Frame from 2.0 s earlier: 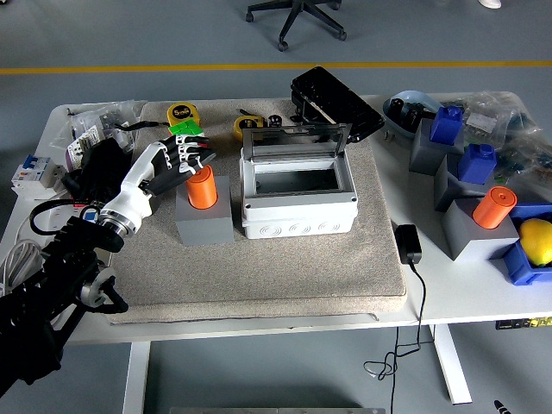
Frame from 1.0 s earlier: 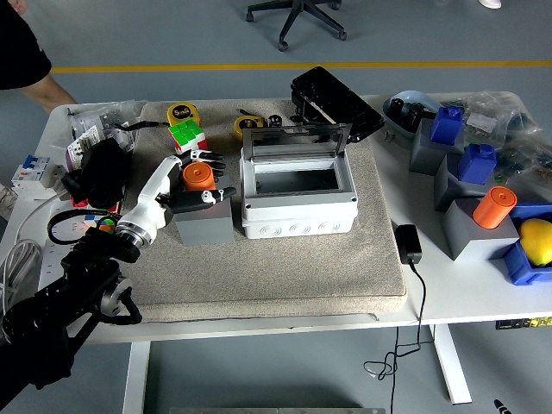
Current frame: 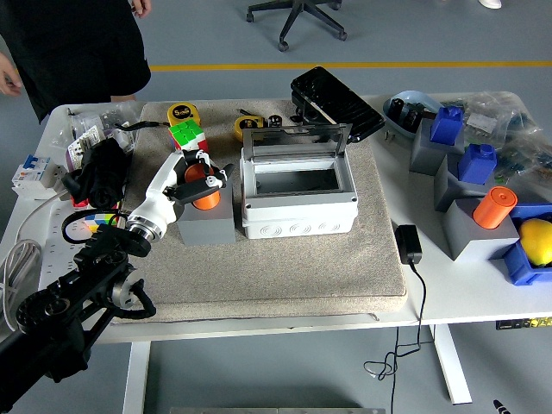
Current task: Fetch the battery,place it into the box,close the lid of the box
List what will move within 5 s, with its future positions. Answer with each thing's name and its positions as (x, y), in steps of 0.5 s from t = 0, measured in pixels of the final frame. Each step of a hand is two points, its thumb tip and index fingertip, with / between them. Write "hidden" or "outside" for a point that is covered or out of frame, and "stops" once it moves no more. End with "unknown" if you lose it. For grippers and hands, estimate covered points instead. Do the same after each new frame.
orange cylindrical battery: (203, 187) (205, 184) (219, 174) (256, 165) (291, 168) (300, 167) (295, 167) (282, 176) (282, 181) (292, 180) (294, 180)
left robot hand: (231, 166)/(210, 170) (230, 159)/(212, 166) (249, 155)/(233, 160) (296, 158)/(281, 158) (333, 171)/(317, 165) (340, 175)/(330, 165) (333, 184)/(326, 166) (331, 189)/(329, 161) (335, 188)/(336, 158) (351, 172)/(350, 142) (354, 137)/(349, 101)
human hand on the left: (20, 85)/(19, 93) (57, 95)/(56, 103) (80, 84)/(79, 91) (95, 86)/(94, 94) (87, 96)/(84, 104) stops
human hand with watch on the right: (139, 13)/(144, 16) (197, 46)/(205, 53) (243, 90)/(260, 104) (248, 125)/(275, 144) (248, 130)/(273, 144) stops

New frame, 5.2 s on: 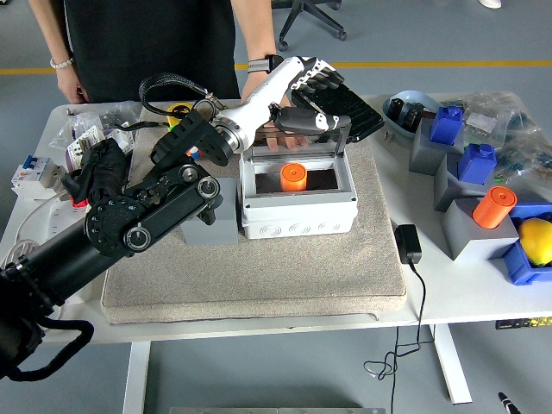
transparent box lid: (296, 141) (296, 141) (297, 147) (298, 158) (298, 170) (298, 175) stops
left robot hand: (350, 121)/(343, 80) (329, 147)/(321, 113) (326, 163)/(319, 132) (329, 176)/(323, 146) (331, 180)/(323, 150) (298, 145)/(289, 125) (220, 113)/(211, 103) (160, 105)/(151, 98) (138, 102)/(130, 96) stops
human hand on the left: (86, 97)/(85, 104) (87, 97)/(85, 104) (88, 97)/(86, 104) (88, 97)/(87, 104) (90, 97)/(88, 104) (91, 84)/(89, 92) outside outside outside outside outside
human hand with watch on the right: (248, 130)/(273, 150) (248, 130)/(273, 149) (249, 131)/(274, 149) (252, 134)/(274, 149) (254, 135)/(274, 149) (252, 132)/(275, 151) (123, 85)/(138, 97) outside outside outside outside

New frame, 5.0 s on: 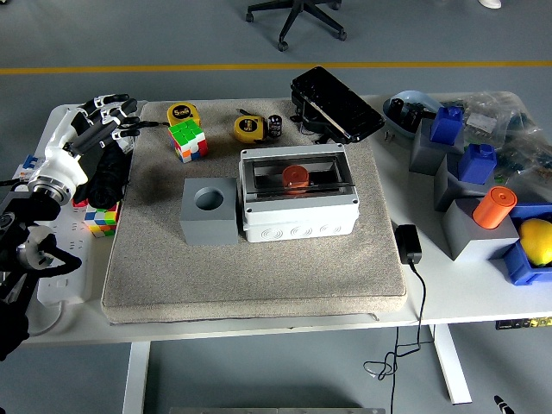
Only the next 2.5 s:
left robot hand: (135, 103)/(129, 97) (141, 104)/(135, 98) (143, 105)/(136, 100) (142, 103)/(136, 100) (145, 104)/(140, 102) (146, 104)/(140, 103)

